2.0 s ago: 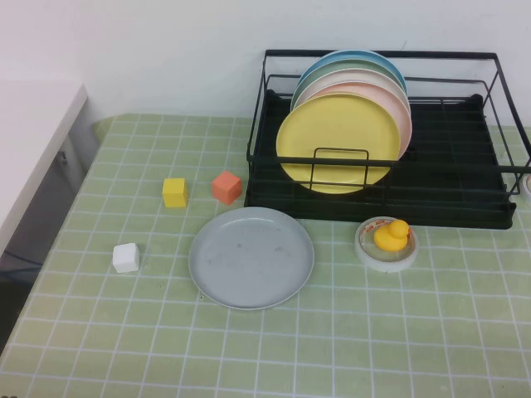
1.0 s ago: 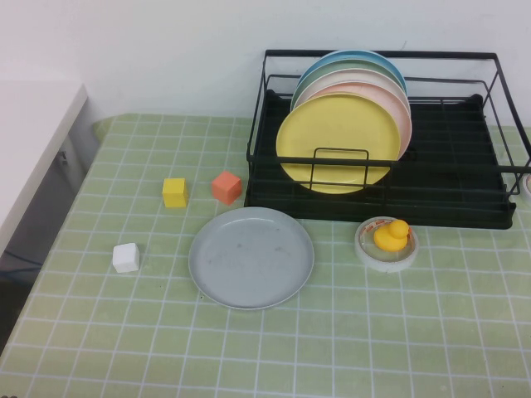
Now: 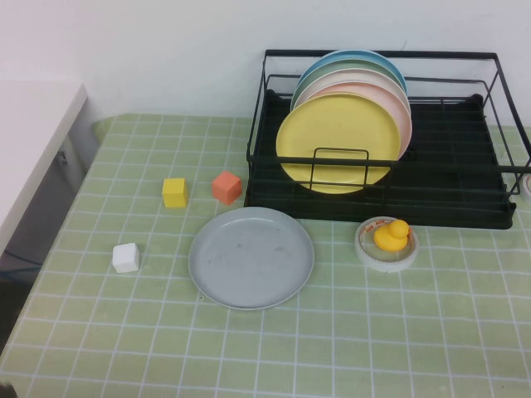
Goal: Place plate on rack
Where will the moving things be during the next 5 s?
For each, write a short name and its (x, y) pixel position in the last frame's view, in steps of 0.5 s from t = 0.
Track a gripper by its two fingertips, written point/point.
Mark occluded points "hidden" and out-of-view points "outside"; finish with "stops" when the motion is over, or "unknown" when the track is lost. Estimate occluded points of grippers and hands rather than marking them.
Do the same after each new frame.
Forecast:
robot's left gripper: outside outside outside outside (16, 262)/(16, 262) (59, 284)/(59, 284) (83, 337)/(83, 337) (121, 330)/(121, 330) (180, 259)/(180, 259) (200, 236)/(200, 236) (169, 199)/(169, 199)
robot's right gripper: outside outside outside outside outside outside outside (524, 354)/(524, 354) (500, 357)/(500, 357) (427, 299)/(427, 299) (320, 247)/(322, 248)

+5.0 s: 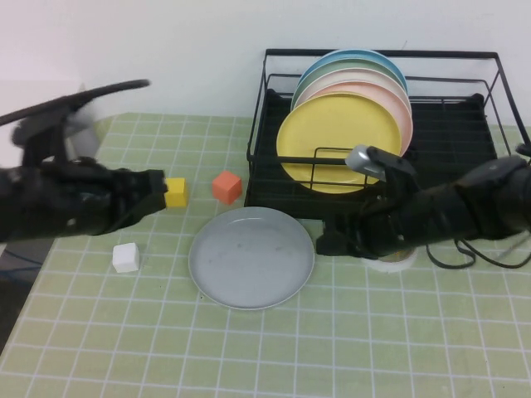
grey plate: (251, 258) (251, 258) (244, 257) (224, 263) (222, 253) (217, 250) (211, 232) (228, 237) (232, 221) (255, 158) (283, 114)
robot's left gripper: (169, 199)/(169, 199) (135, 255)/(135, 255) (138, 273)/(138, 273) (139, 276)/(139, 276) (122, 268)/(152, 255) (131, 251)/(139, 248) (141, 219)/(146, 218) (154, 216)/(158, 217) (171, 202)/(175, 207) (221, 94)/(224, 101) (264, 39)/(267, 44)
robot's right gripper: (320, 247)/(322, 248) (300, 266)/(318, 273) (289, 271)/(302, 278) (282, 273)/(283, 273) (288, 233)/(289, 233) (288, 206)/(289, 206) (280, 185)/(281, 184) (283, 202)/(293, 192) (414, 121)/(424, 113) (524, 269)/(524, 269) outside

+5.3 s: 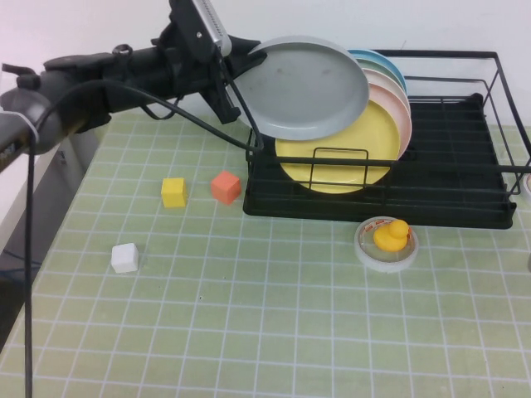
grey plate: (300, 88) (329, 109) (344, 140) (343, 156) stops
robot's left gripper: (277, 43)/(279, 47) (309, 64)/(311, 68) (312, 68)/(325, 94) outside/(274, 2) outside outside outside (163, 271)/(163, 271) (17, 345)/(17, 345) (7, 338)/(7, 338) (11, 326)/(12, 327)

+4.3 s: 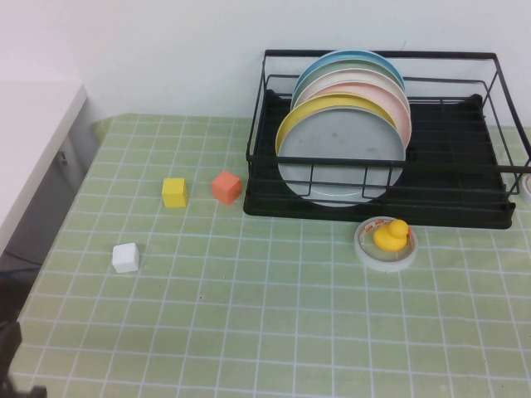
robot's left gripper: (9, 335)/(9, 335) (9, 330)/(10, 330) (9, 323)/(9, 323) (14, 318)/(14, 318) outside outside outside outside outside stops

